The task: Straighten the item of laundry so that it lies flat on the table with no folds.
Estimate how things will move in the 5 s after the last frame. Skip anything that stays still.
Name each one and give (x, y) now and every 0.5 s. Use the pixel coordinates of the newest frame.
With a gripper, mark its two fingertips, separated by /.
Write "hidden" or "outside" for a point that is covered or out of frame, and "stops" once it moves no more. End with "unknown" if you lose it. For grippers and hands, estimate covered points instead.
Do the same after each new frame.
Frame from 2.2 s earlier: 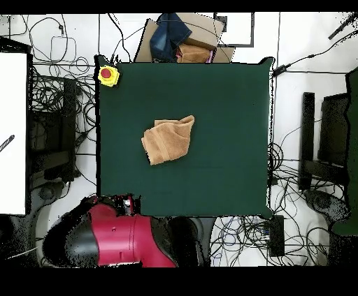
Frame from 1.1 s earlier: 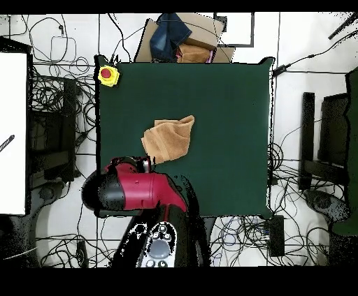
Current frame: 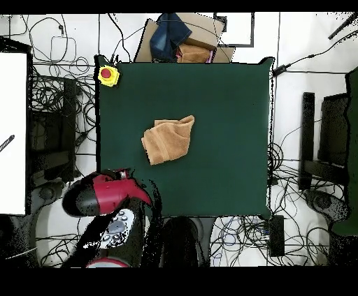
gripper: (115, 170)/(126, 168) (102, 179)/(112, 177) (110, 178)/(120, 175) (117, 166)/(127, 165) (123, 163)/(133, 162) (136, 159)/(146, 158) (170, 146)/(179, 147) (178, 133)/(188, 135) (180, 123)/(189, 125) (187, 125)/(196, 127) (186, 125)/(196, 127)

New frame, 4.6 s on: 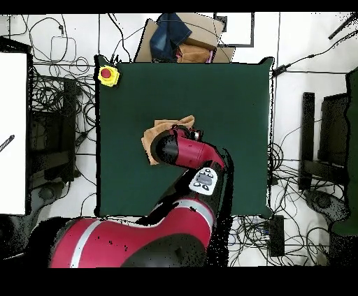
gripper: (188, 126)/(197, 128) (185, 123)/(195, 125) (189, 122)/(199, 124) (188, 121)/(197, 123) (177, 114)/(186, 117) (169, 110)/(178, 113) (161, 115)/(170, 117) (162, 139)/(171, 139) (173, 140)/(182, 141) (189, 131)/(197, 136) (181, 120)/(189, 124)

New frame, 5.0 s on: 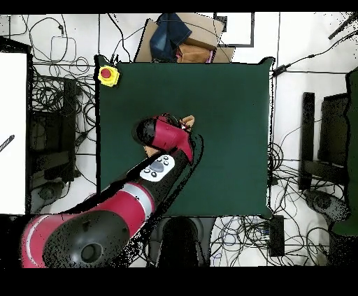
gripper: (181, 120)/(189, 124) (174, 111)/(182, 116) (193, 112)/(200, 119) (233, 119)/(236, 128) (242, 128)/(244, 138) (238, 123)/(240, 132) (229, 106)/(230, 116) (224, 97)/(226, 108) (208, 118)/(212, 127) (216, 121)/(221, 130) (225, 108)/(230, 116)

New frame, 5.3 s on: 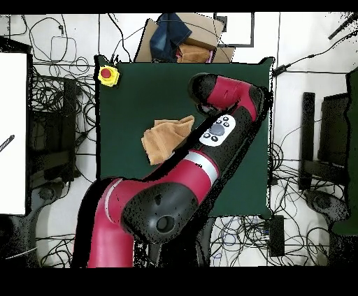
gripper: (232, 110)/(237, 118) (245, 98)/(252, 105) (232, 84)/(239, 92) (220, 75)/(224, 86) (200, 77)/(203, 87) (185, 83)/(192, 89) (200, 70)/(209, 73) (213, 77)/(222, 84) (204, 80)/(212, 88) (196, 82)/(203, 90) (192, 109)/(199, 115)

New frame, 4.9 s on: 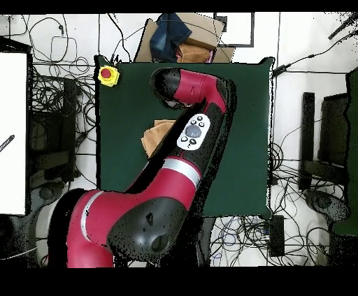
gripper: (192, 98)/(199, 105) (198, 130)/(204, 135) (203, 122)/(207, 128) (198, 105)/(201, 113) (194, 92)/(198, 100) (190, 100)/(193, 108) (188, 109)/(191, 116) (187, 108)/(190, 116) (206, 106)/(208, 115) (210, 108)/(212, 117) (201, 107)/(204, 116)

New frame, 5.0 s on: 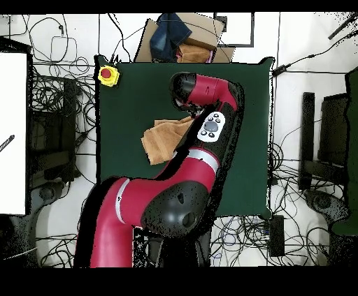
tan towel: (167, 140) (167, 140) (167, 141) (166, 144) (166, 146) (166, 147) (166, 147) (165, 150) (163, 154) (161, 157) (161, 158)
gripper: (198, 107)/(201, 116) (187, 109)/(189, 118) (184, 119)/(187, 127) (185, 132)/(188, 140) (187, 138)/(190, 146) (189, 142)/(192, 149) (188, 142)/(192, 150) (189, 152)/(189, 152) (188, 156)/(188, 156) (184, 159)/(184, 159) (181, 152)/(181, 152)

